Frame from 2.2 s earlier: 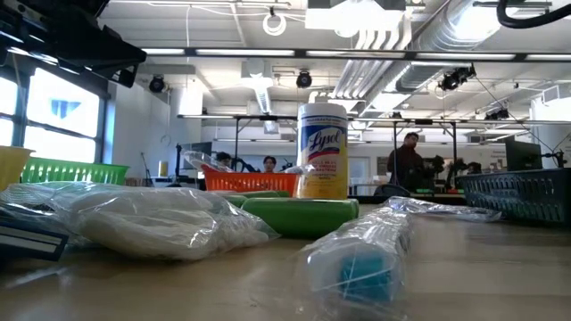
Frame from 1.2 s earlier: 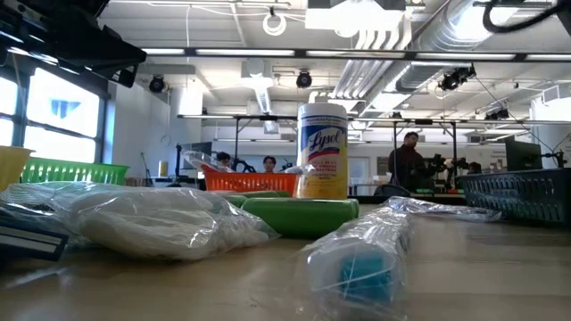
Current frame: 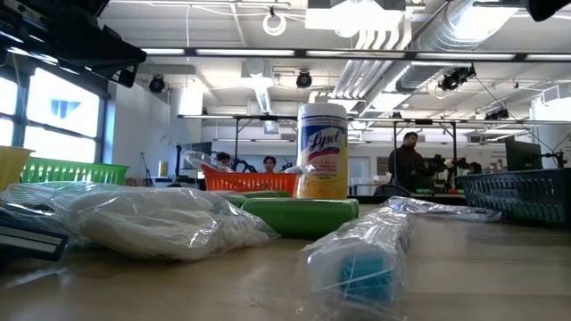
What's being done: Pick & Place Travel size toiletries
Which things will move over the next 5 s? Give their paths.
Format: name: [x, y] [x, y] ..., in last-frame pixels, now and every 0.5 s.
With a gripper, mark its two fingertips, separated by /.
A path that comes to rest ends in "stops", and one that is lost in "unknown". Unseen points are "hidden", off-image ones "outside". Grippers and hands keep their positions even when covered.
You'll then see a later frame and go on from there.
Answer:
robot's right gripper: outside outside outside outside outside [399, 101]/[399, 101] [318, 86]/[318, 86] [296, 80]/[296, 80] [294, 79]/[294, 79] [294, 79]/[294, 79] [306, 94]/[306, 94]

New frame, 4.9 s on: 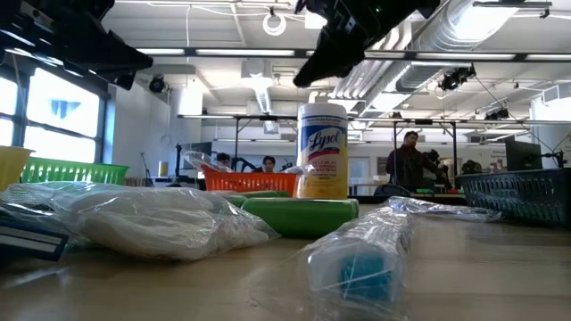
plastic-wrapped toothbrush: [443, 210] [443, 210] [443, 210] [443, 210] [443, 210] [445, 210] [448, 210] [448, 210] [442, 206] [419, 194] [395, 185]
robot's right gripper: [298, 84]/[298, 84] [333, 119]/[333, 119] [350, 132]/[354, 132] [349, 147]/[367, 145] [376, 178]/[396, 170] [412, 204]/[428, 193] [411, 216]/[423, 210] [411, 215]/[416, 213] [405, 211]/[409, 209] [373, 182]/[377, 182] [352, 173]/[356, 175]

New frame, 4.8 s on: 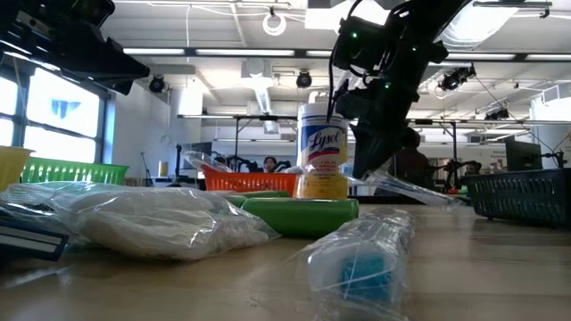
plastic-wrapped toothbrush: [401, 186] [385, 182] [364, 158] [345, 136] [327, 118] [324, 115] [314, 105] [286, 62] [275, 51] [272, 45] [272, 45]
robot's left gripper: [148, 69]/[147, 68] [149, 69]/[147, 68] [149, 69]/[147, 68] [149, 69]/[147, 68] [150, 64]/[149, 63] [162, 71]/[151, 61] [171, 56]/[157, 38] [189, 74]/[181, 57] [193, 70]/[187, 52] [219, 77]/[217, 59] [270, 79]/[270, 61]
robot's right gripper: [359, 176]/[363, 177] [343, 168]/[347, 170] [325, 144]/[328, 147] [315, 110]/[318, 114] [301, 91]/[303, 95] [301, 91]/[303, 95] [292, 76]/[294, 79] [274, 32]/[276, 36] [268, 25]/[270, 29] [264, 7]/[265, 12] [264, 7]/[265, 12]

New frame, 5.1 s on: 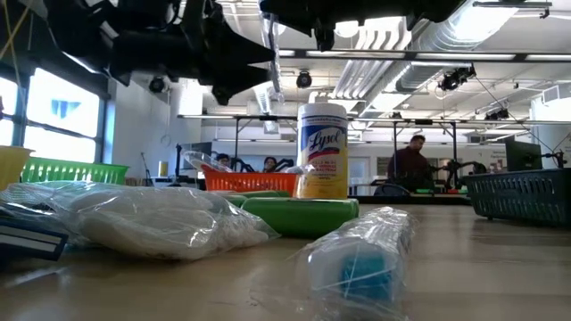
plastic-wrapped toothbrush: [272, 45] [274, 45] [275, 47] [275, 49] [271, 67] [265, 89] [265, 115] [269, 144] [272, 173] stops
robot's left gripper: [278, 74]/[277, 56] [286, 66]/[286, 54] [286, 64]/[286, 61] [286, 66]/[286, 64] [285, 72]/[285, 70] [275, 107]/[275, 106] [259, 135]/[259, 135] [249, 149]/[249, 150] [249, 148]/[249, 151] [252, 133]/[252, 133] [254, 115]/[255, 110]
robot's right gripper: [264, 7]/[265, 12] [264, 8]/[265, 13] [264, 9]/[266, 14] [264, 12]/[266, 17] [269, 10]/[274, 26] outside/[315, 10] outside/[316, 20] [312, 6]/[317, 27] stops

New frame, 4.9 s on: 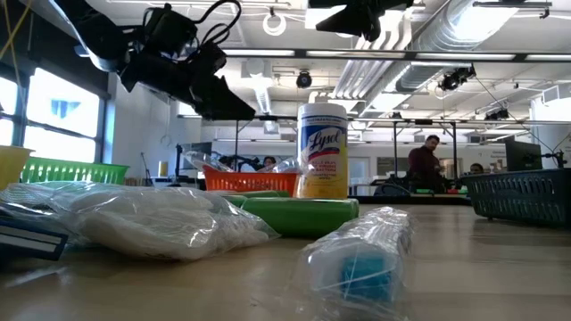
robot's left gripper: [253, 117]/[255, 113] [258, 110]/[256, 100] [258, 102]/[253, 89] [247, 55]/[242, 40] [234, 57]/[228, 42] [233, 60]/[227, 46] [232, 62]/[226, 48] [231, 64]/[225, 49] [225, 75]/[220, 60] [220, 83]/[215, 68] [219, 85]/[214, 69]
robot's right gripper: [312, 6]/[317, 27] [312, 6]/[317, 27] [313, 12]/[319, 32] [320, 15]/[323, 37] [328, 23]/[330, 47] [327, 18]/[328, 42] [312, 29]/[315, 45] [315, 36]/[316, 47] [330, 61]/[331, 68] [328, 70]/[331, 77] [324, 78]/[325, 80]

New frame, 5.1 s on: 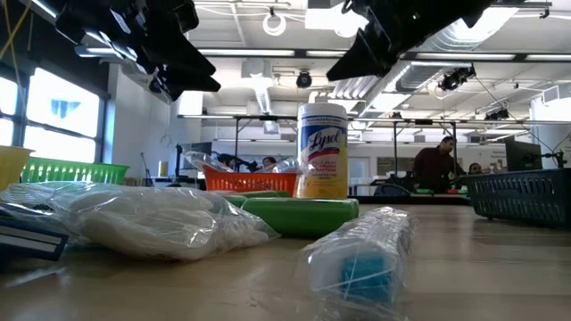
small white plastic-wrapped packet: hidden hidden hidden hidden hidden hidden [207, 197] [208, 196] [207, 193] [202, 175] [171, 117]
robot's left gripper: [219, 87]/[215, 71] [219, 114]/[220, 100] [209, 149]/[214, 139] [208, 136]/[215, 128] [194, 167]/[202, 169] [188, 176]/[197, 177] [181, 196]/[191, 200] [181, 214]/[189, 218] [188, 216]/[188, 217] [189, 177]/[189, 177] [155, 113]/[155, 113]
robot's right gripper: [329, 77]/[329, 78] [362, 61]/[362, 61] [372, 53]/[372, 53] stops

